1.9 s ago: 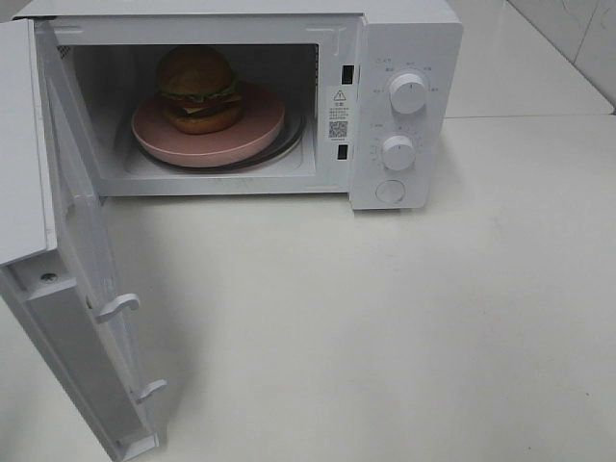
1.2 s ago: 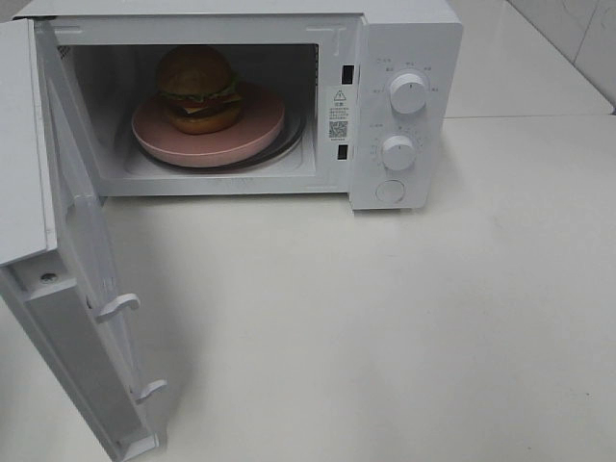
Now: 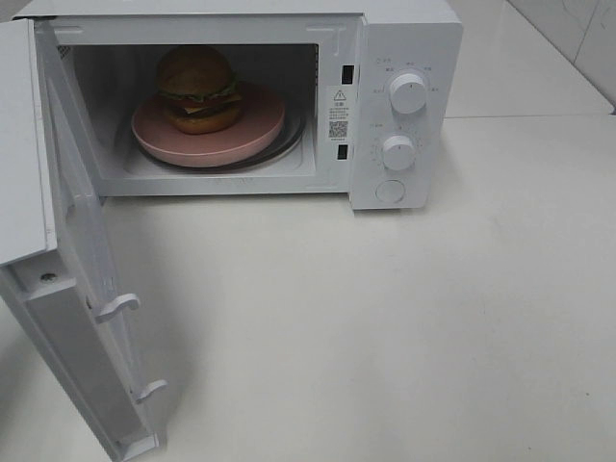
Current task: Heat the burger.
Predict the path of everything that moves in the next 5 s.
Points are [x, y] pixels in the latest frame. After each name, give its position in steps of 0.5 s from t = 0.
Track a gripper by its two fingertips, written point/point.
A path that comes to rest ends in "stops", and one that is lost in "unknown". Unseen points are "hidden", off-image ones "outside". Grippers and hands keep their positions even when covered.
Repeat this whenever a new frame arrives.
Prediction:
white microwave door: [65, 231] [65, 231] [80, 222] [154, 179] [193, 143] [198, 126] [196, 121] stops
left gripper: outside outside outside [123, 122]/[127, 132] [163, 111]/[167, 121] [227, 87]/[230, 97] [285, 71]/[289, 81] [320, 70]/[324, 79] [329, 75]/[333, 84] [332, 139]/[337, 147] [314, 219]/[321, 227]

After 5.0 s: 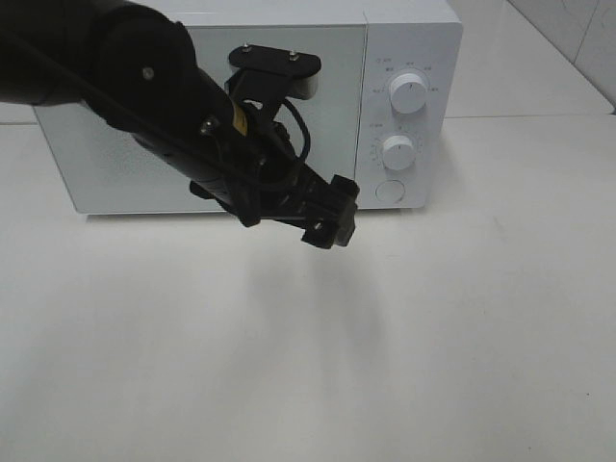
left gripper: [314, 219]/[321, 227] [240, 278]/[247, 285] [83, 206]/[90, 208] outside outside outside outside outside outside outside outside

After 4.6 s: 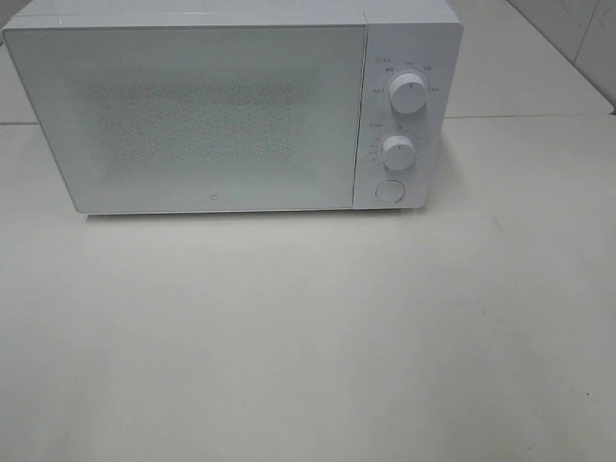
right gripper: outside outside [545, 98]/[592, 85] [569, 101]/[609, 101] [534, 137]/[613, 137] [467, 167]/[556, 167] [416, 162]/[498, 164] [392, 143]/[467, 147] [375, 140]/[448, 143] [363, 143]/[437, 145] [360, 143]/[434, 146]

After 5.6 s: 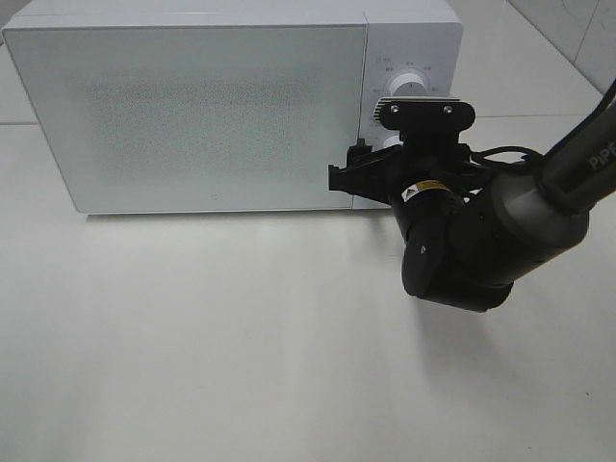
right gripper: [361, 142]/[434, 147] [363, 141]/[432, 147] [373, 143]/[423, 149] [382, 144]/[414, 153] [386, 139]/[410, 160] [398, 136]/[397, 168] [402, 136]/[391, 169] [403, 136]/[389, 169] [400, 134]/[387, 170] [391, 131]/[377, 172] [391, 117]/[379, 173]

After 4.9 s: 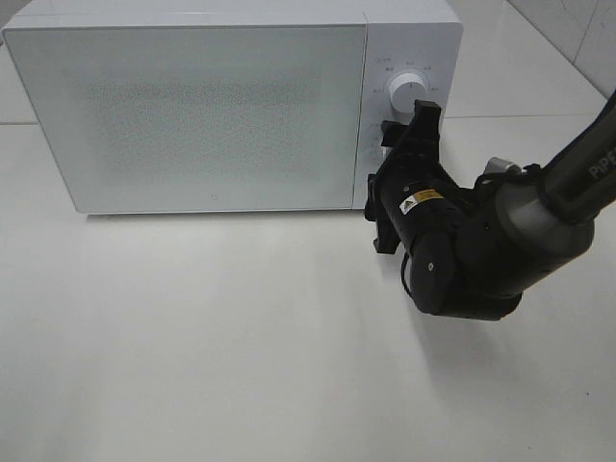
right gripper: [388, 126]/[375, 179] [371, 149]/[373, 164] [346, 189]/[365, 154] [373, 240]/[392, 191] [457, 295]/[486, 236] outside outside outside outside outside outside

